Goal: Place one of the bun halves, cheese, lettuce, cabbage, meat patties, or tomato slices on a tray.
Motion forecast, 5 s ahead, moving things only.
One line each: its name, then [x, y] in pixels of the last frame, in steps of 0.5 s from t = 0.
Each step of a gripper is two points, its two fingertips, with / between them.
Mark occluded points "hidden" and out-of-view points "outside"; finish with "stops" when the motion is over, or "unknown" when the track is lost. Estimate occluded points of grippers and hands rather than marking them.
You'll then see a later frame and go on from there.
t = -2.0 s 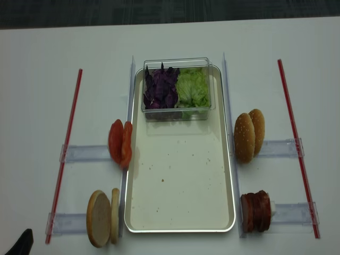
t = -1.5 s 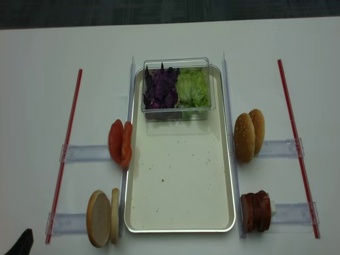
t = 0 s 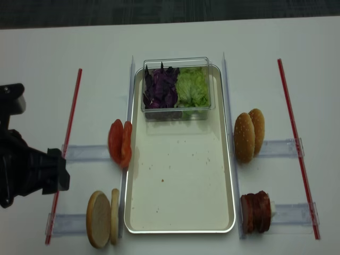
black robot gripper: [64, 184]/[66, 188] [82, 189]/[86, 190] [117, 189]/[122, 190] [123, 194]/[131, 196] [118, 197]/[129, 198] [112, 200]/[126, 200] [109, 202]/[125, 202] [107, 204]/[123, 204] [107, 206]/[123, 206] [108, 209]/[123, 209] [108, 210]/[123, 210]

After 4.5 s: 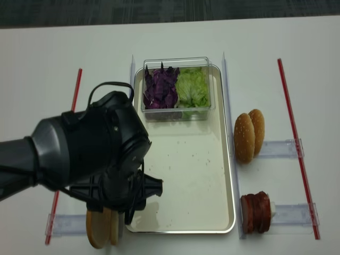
thin pale bun slice: [115, 216] [115, 216] [115, 216] [115, 216] [121, 207] [127, 198] [134, 188] [162, 176] [181, 184] [182, 182] [184, 184]
black robot gripper: [108, 209]/[123, 209] [108, 210]/[123, 210] [109, 210]/[123, 210] [111, 210]/[120, 210] [118, 201]/[125, 201] [124, 191]/[132, 191] [130, 181]/[138, 181] [157, 170]/[165, 169] [175, 177]/[183, 175] [178, 175]/[185, 172] [180, 178]/[186, 174]

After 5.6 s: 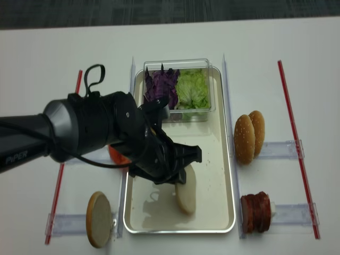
black robot gripper: [181, 182]/[188, 178] [179, 182]/[186, 178] [178, 182]/[184, 178] [171, 183]/[179, 180] [160, 185]/[171, 183] [148, 179]/[159, 179] [117, 155]/[130, 156] [66, 146]/[80, 149] [42, 151]/[56, 151] [32, 182]/[46, 181] [22, 209]/[35, 208]

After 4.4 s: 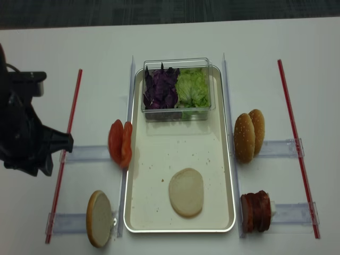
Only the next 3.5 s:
black robot gripper: [35, 175]/[49, 175] [22, 206]/[35, 203] [22, 219]/[35, 228] [19, 223]/[33, 241] [13, 220]/[27, 248] [8, 221]/[21, 254] [4, 223]/[14, 254] [0, 225]/[8, 254]

